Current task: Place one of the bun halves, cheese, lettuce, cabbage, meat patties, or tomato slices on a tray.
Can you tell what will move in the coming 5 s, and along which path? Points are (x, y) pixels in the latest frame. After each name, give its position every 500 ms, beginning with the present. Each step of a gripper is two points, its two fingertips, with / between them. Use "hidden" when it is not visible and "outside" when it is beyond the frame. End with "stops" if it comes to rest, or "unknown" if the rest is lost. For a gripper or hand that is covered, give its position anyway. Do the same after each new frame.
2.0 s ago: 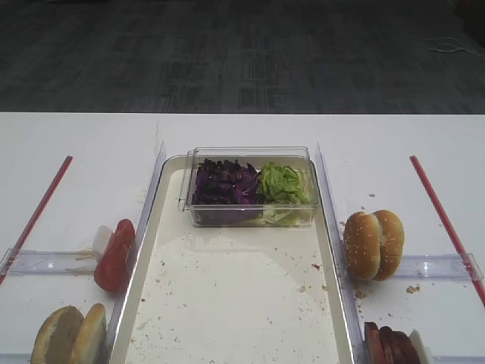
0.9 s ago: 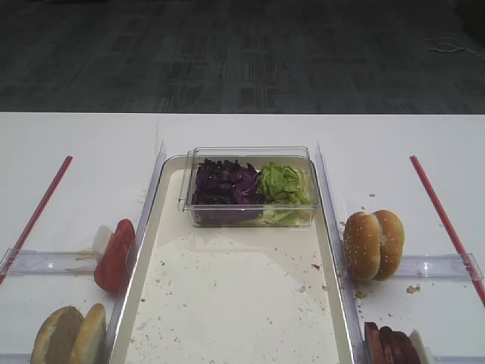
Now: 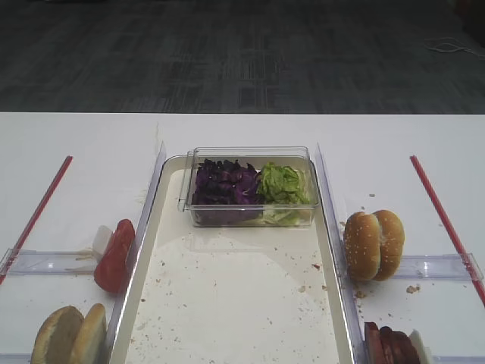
robot's left gripper: outside outside outside outside outside outside outside/(51, 314) (66, 331)/(142, 333) (81, 338)/(152, 342) (85, 344)/(133, 351) (79, 346)/(106, 352)

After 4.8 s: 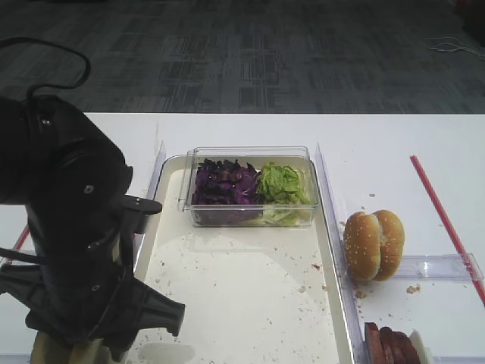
plain bun half: (88, 340) (84, 345) (84, 333) (88, 309) (92, 284) (79, 263) (137, 254) (197, 238) (213, 253) (214, 273) (211, 269)
robot's left gripper: (78, 345)/(117, 354) (84, 346)/(96, 349) (86, 337)/(95, 339) (81, 307)/(90, 309) (91, 283)/(101, 284) (74, 234)/(83, 235) (120, 249)/(128, 249) (211, 227)/(218, 226) (214, 243)/(221, 242) (217, 266)/(223, 266) (210, 259)/(216, 258)

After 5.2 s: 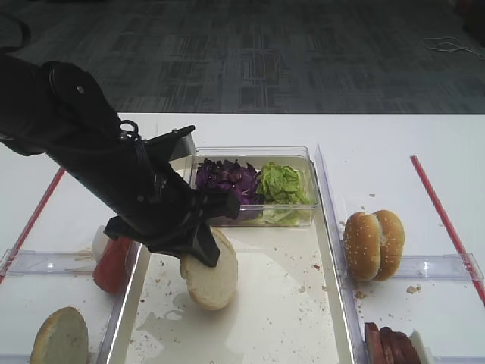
plain bun half: (209, 268) (219, 295) (237, 315) stops
robot's left gripper: (210, 260)/(216, 259) (195, 285)/(226, 281) (196, 278)/(232, 273) (206, 211)/(244, 203) (123, 228)/(163, 232) (55, 228)/(99, 235) outside outside outside outside outside

